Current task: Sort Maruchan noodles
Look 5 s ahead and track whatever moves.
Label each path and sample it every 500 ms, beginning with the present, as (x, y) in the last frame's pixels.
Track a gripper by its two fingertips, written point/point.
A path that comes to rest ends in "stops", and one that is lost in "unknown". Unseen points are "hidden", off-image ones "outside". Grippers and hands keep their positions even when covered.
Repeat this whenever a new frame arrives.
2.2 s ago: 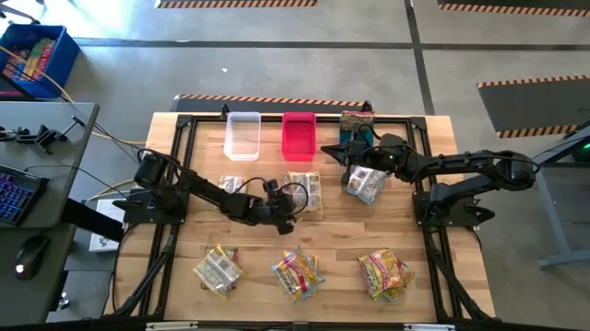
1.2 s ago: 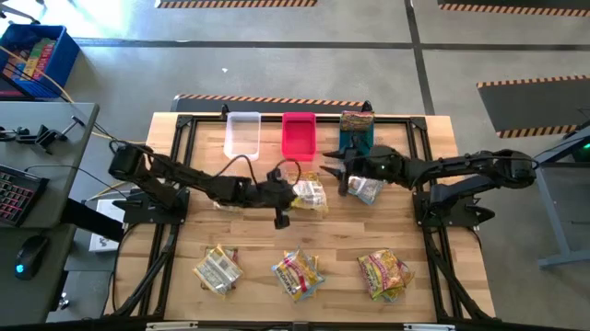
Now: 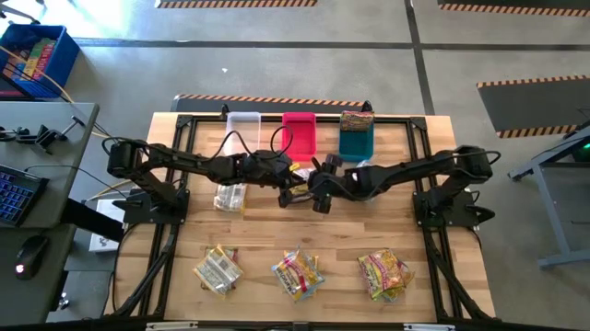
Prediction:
yellow ramen packet: (301, 184) (299, 184) (298, 181) (293, 178) (284, 176) (272, 178) (264, 180) (263, 179) (262, 179) (268, 177) (273, 172)
robot's left gripper: (305, 181)/(305, 181) (305, 181)/(305, 181) (286, 180)/(287, 183) (266, 180)/(266, 182) (265, 178)/(264, 186) (260, 177)/(259, 187) (260, 178)/(259, 188) (259, 177)/(257, 189) (259, 177)/(257, 189) (260, 181)/(259, 184) (261, 178)/(261, 178)
robot's right gripper: (311, 186)/(315, 172) (311, 182)/(312, 176) (312, 179)/(313, 174) (297, 182)/(298, 176) (290, 179)/(290, 174) (283, 181)/(283, 175) (276, 181)/(277, 175) (276, 181)/(276, 175) (276, 180)/(276, 174) (290, 171)/(295, 157) (288, 169)/(290, 151)

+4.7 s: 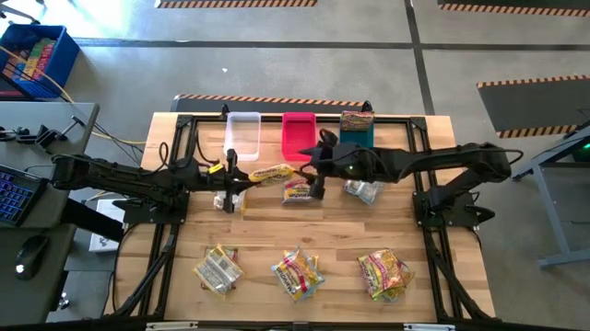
yellow ramen packet: (272, 175) (274, 171) (274, 170) (275, 167) (282, 149) (298, 117) (297, 116) (295, 114) (295, 115) (297, 118) (300, 119)
robot's left gripper: (261, 180)/(261, 181) (261, 176)/(261, 176) (262, 176)/(262, 176) (262, 174)/(262, 175) (260, 163)/(261, 168) (261, 170)/(261, 170) stops
robot's right gripper: (294, 170)/(299, 153) (281, 174)/(282, 157) (275, 179)/(274, 163) (274, 174)/(274, 167) (287, 145)/(287, 139) (303, 118)/(303, 114) (299, 118)/(300, 113) (297, 115)/(297, 111) (298, 117)/(299, 113) (300, 121)/(300, 117) (300, 122)/(301, 115)

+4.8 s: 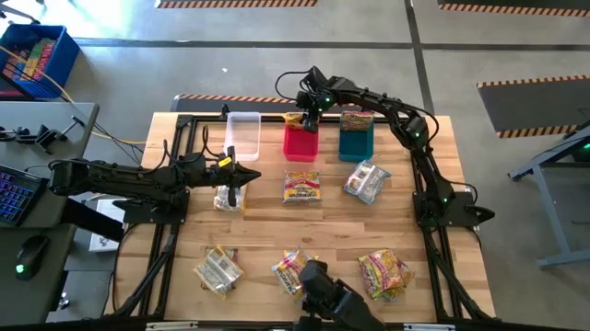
blue ramen packet: (298, 274) (298, 274) (298, 274) (298, 274) (298, 274) (298, 274) (298, 274) (298, 274) (298, 274) (296, 270) (293, 258)
yellow and white ramen packet: (301, 275) (301, 275) (301, 275) (301, 275) (301, 275) (301, 275) (301, 275) (301, 275) (301, 275) (299, 271) (295, 261)
robot's left gripper: (261, 174)/(261, 174) (261, 174)/(261, 174) (261, 174)/(261, 174) (262, 175)/(262, 175) (262, 177)/(262, 177) (266, 189)/(266, 189) (277, 211)/(277, 211) (280, 226)/(280, 229) (277, 230)/(277, 231) (275, 235)/(275, 236) (272, 233)/(272, 233)
robot's right gripper: (301, 122)/(301, 118) (301, 123)/(303, 113) (299, 116)/(301, 106) (316, 110)/(316, 107) (315, 134)/(315, 134) (328, 168)/(328, 168) (329, 193)/(329, 193) (318, 222)/(319, 220) (303, 264)/(305, 251) (296, 262)/(299, 251) (294, 248)/(294, 247)

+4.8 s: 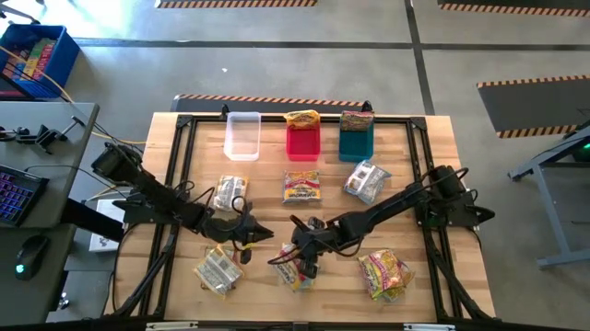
blue ramen packet: (294, 266) (290, 247) (290, 246) (289, 246) (292, 248) (296, 252) (296, 253) (297, 254) (302, 254) stops
yellow and white ramen packet: (297, 268) (293, 250) (293, 249) (292, 248) (295, 250) (299, 252) (298, 252) (299, 252) (303, 253) stops
robot's left gripper: (273, 235)/(273, 236) (265, 218)/(265, 218) (257, 202)/(257, 203) (271, 219)/(271, 225) (283, 232)/(283, 238) (287, 240)/(287, 240) (277, 248)/(278, 254) (281, 249)/(283, 255) (290, 247)/(290, 248) (291, 243)/(291, 244) (289, 240)/(290, 248)
robot's right gripper: (295, 254)/(296, 249) (289, 233)/(289, 233) (283, 216)/(283, 216) (297, 206)/(298, 199) (304, 213)/(304, 207) (309, 212)/(309, 206) (309, 214)/(309, 208) (309, 219)/(309, 213) (307, 225)/(307, 219) (305, 233)/(306, 221) (304, 236)/(304, 225)

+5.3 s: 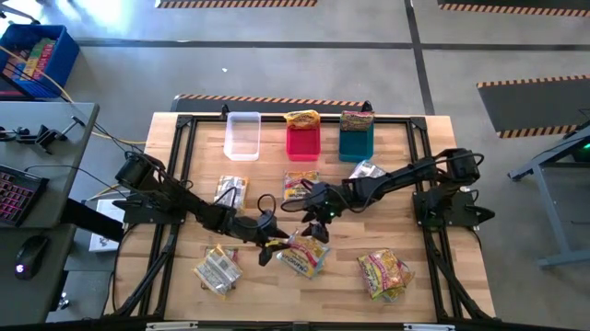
robot's left gripper: (289, 239)/(290, 248) (295, 243)/(295, 251) (296, 247)/(296, 248) (299, 246)/(299, 246) (299, 245)/(299, 246) (271, 255)/(271, 263) (283, 254)/(283, 267) (288, 255)/(288, 256) (292, 245)/(292, 245) (296, 240)/(296, 240) (297, 238)/(297, 238)
robot's right gripper: (301, 234)/(302, 223) (301, 235)/(302, 223) (308, 248)/(308, 236) (306, 249)/(306, 237) (304, 249)/(303, 238) (305, 242)/(304, 233) (301, 240)/(301, 232) (302, 242)/(301, 233) (303, 241)/(300, 226) (311, 243)/(304, 231) (314, 250)/(307, 239)

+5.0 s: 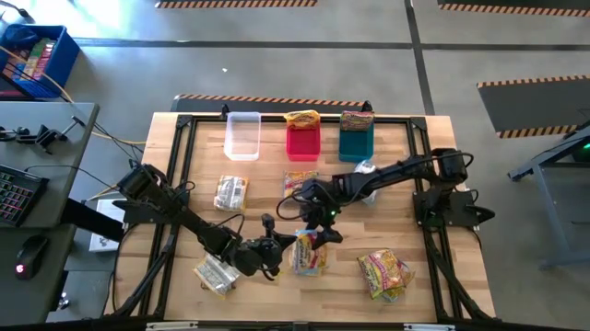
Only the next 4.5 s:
blue ramen packet: (309, 251) (306, 251) (299, 248) (295, 233) (296, 217) (300, 207) (300, 205) (298, 201) (296, 199) (295, 197)
robot's left gripper: (297, 238)/(297, 238) (297, 238)/(297, 238) (281, 231)/(282, 234) (268, 222)/(268, 223) (271, 213)/(272, 222) (278, 198)/(278, 214) (287, 197)/(287, 213) (293, 194)/(293, 210) (293, 191)/(293, 207) (292, 196)/(293, 204)
robot's right gripper: (314, 250)/(307, 239) (309, 249)/(306, 244) (306, 246)/(303, 242) (302, 227)/(301, 221) (305, 218)/(305, 212) (307, 212)/(307, 206) (306, 211)/(306, 204) (303, 206)/(303, 200) (298, 206)/(298, 200) (296, 205)/(296, 199)

